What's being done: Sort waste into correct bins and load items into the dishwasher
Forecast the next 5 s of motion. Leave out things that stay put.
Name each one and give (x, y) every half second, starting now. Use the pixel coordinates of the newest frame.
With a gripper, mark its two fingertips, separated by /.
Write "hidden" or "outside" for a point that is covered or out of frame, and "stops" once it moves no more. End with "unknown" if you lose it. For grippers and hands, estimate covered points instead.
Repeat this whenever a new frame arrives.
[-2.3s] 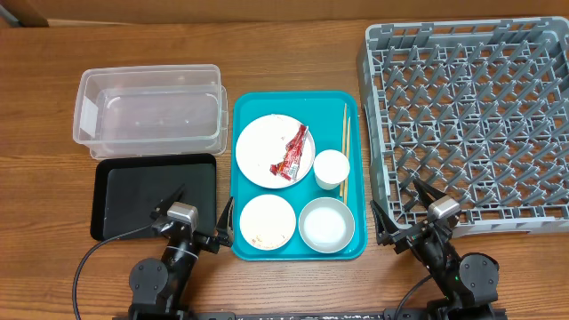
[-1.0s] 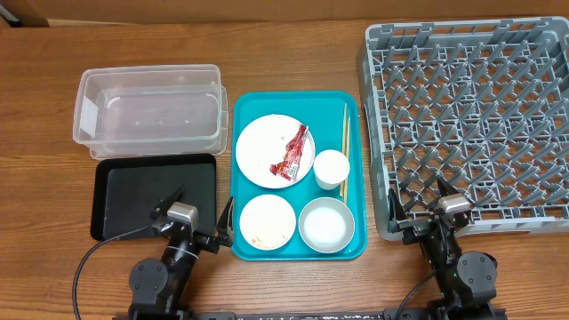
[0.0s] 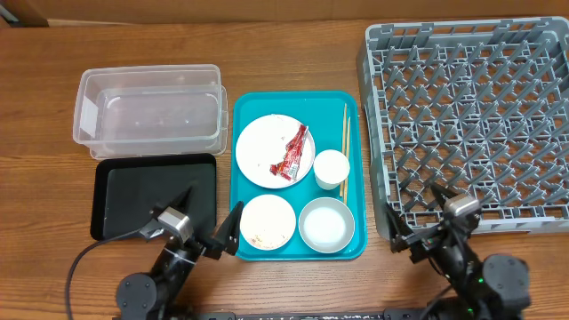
white cup: (331, 169) (331, 169) (331, 169) (331, 169) (331, 169) (322, 150) (308, 135) (310, 145) (319, 150) (375, 169) (427, 199)
robot's left gripper: (196, 180)/(239, 202) (211, 161)/(251, 173) (273, 184)/(308, 195) (302, 156)/(331, 162) (316, 157)/(316, 157) (308, 155)/(308, 155) (286, 126)/(286, 126) (296, 138)/(296, 138) (296, 138)/(295, 138) (281, 144)/(299, 138) (270, 150)/(295, 143)
robot's right gripper: (386, 204)/(430, 184) (381, 170)/(426, 157) (378, 150)/(421, 148) (382, 149)/(424, 153) (382, 154)/(425, 158) (383, 159)/(426, 163) (358, 163)/(393, 147) (319, 186)/(333, 156) (318, 181)/(328, 159) (405, 178)/(430, 182) (417, 207)/(445, 218)

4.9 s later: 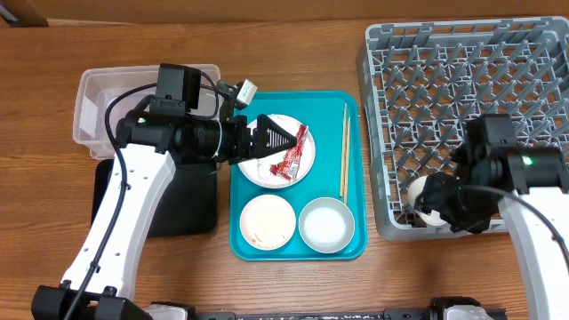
white cup: (429, 199) (419, 203) (413, 204) stops
pale pink bowl: (268, 221) (268, 221) (268, 221) (267, 222) (265, 221) (246, 206) (216, 185) (199, 183) (194, 172) (192, 168) (197, 172)
white rice: (269, 227) (269, 227) (269, 227) (268, 227) (266, 226) (247, 211) (214, 191) (188, 198) stops
robot's left gripper: (271, 148)/(295, 141) (272, 156)/(298, 150) (279, 196)/(310, 205) (279, 206)/(300, 209) (287, 217)/(293, 217) (279, 226)/(279, 226) (226, 170)/(226, 170) (198, 170)/(198, 170) (190, 161)/(190, 161) (188, 160)/(188, 160) (194, 168)/(194, 168)
robot's right gripper: (419, 208)/(446, 219) (398, 203)/(441, 218) (396, 148)/(437, 159) stops

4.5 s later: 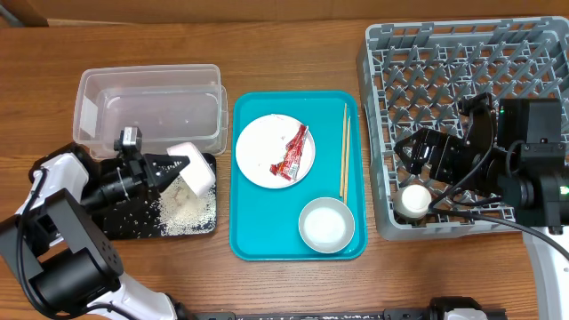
pale pink bowl: (192, 168) (197, 172) (208, 181) (245, 209) (262, 218) stops
crumpled white napkin: (270, 146) (270, 146) (270, 146) (270, 146) (270, 146) (271, 147) (258, 130) (215, 120) (175, 114) stops
robot's left gripper: (188, 160)/(188, 160) (194, 168)/(194, 168) (221, 183)/(221, 183) (277, 219)/(277, 219) (264, 193)/(295, 194) (250, 146)/(281, 143) (258, 148)/(258, 148) (170, 107)/(204, 99) (260, 122)/(287, 125) (288, 155)/(288, 155) (214, 95)/(214, 95)

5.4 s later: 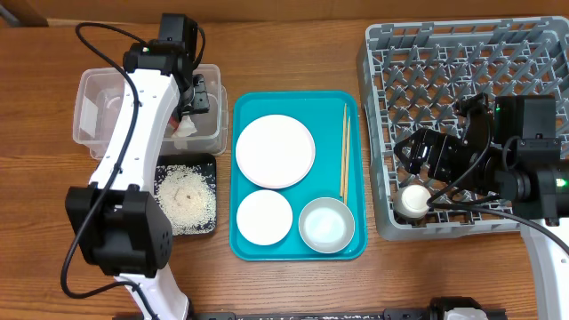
red wrapper: (185, 107) (195, 113) hidden (196, 114) stops
robot's left gripper: (172, 111)/(197, 107) (175, 119)/(216, 117) (190, 135)/(246, 140) (181, 101)/(241, 108) (166, 146)/(219, 153) (172, 179)/(222, 188) (185, 186)/(230, 196) stops
robot's right gripper: (397, 151)/(438, 162) (407, 140)/(451, 151) (407, 138)/(452, 149) (407, 138)/(452, 149) (407, 137)/(452, 149) (407, 138)/(452, 149) (407, 138)/(452, 149) (407, 138)/(452, 149) (376, 133)/(411, 138) (337, 154)/(358, 157) (330, 151)/(345, 152)

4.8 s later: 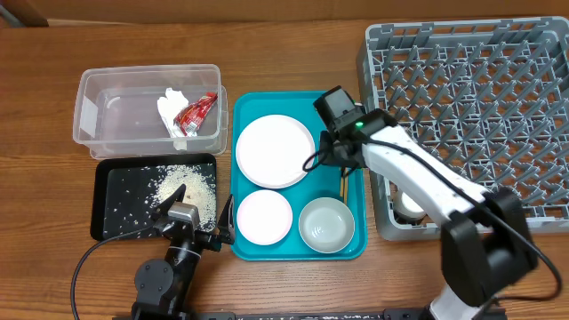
wooden chopstick: (343, 150) (343, 150) (347, 123) (364, 96) hidden hidden hidden hidden hidden hidden hidden
wooden chopstick: (347, 161) (349, 165) (352, 170) (353, 172) (353, 172) (353, 172) (353, 172) (351, 170) (369, 157) (386, 145) (393, 140)
robot's right gripper: (330, 154)/(346, 155) (334, 154)/(348, 155) (344, 160)/(344, 160) (387, 93)/(387, 93) (381, 123)/(391, 121) (315, 144)/(341, 136) (336, 153)/(355, 151) (343, 166)/(347, 166) (346, 122)/(347, 122) (396, 109)/(401, 108) (345, 144)/(370, 138)

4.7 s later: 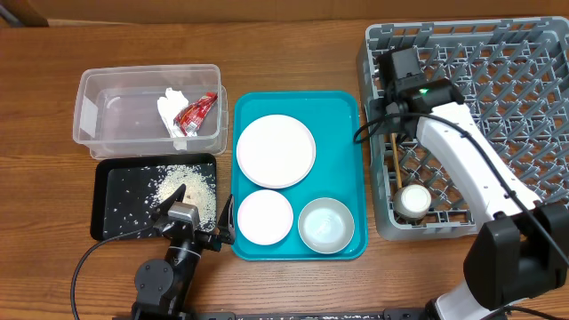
light grey bowl: (326, 225) (325, 225) (324, 224) (337, 192) (416, 115) (492, 95) (487, 101) (480, 107) (487, 95) (481, 105) (458, 114)
robot's right gripper: (378, 121)/(397, 118) (342, 175)/(363, 169) (337, 221)/(346, 219) (359, 187)/(359, 187) (469, 121)/(469, 121) (513, 124)/(513, 124) (503, 124)/(503, 124) (491, 126)/(492, 126) (498, 113)/(498, 113) (491, 126)/(491, 126) (467, 124)/(476, 126)

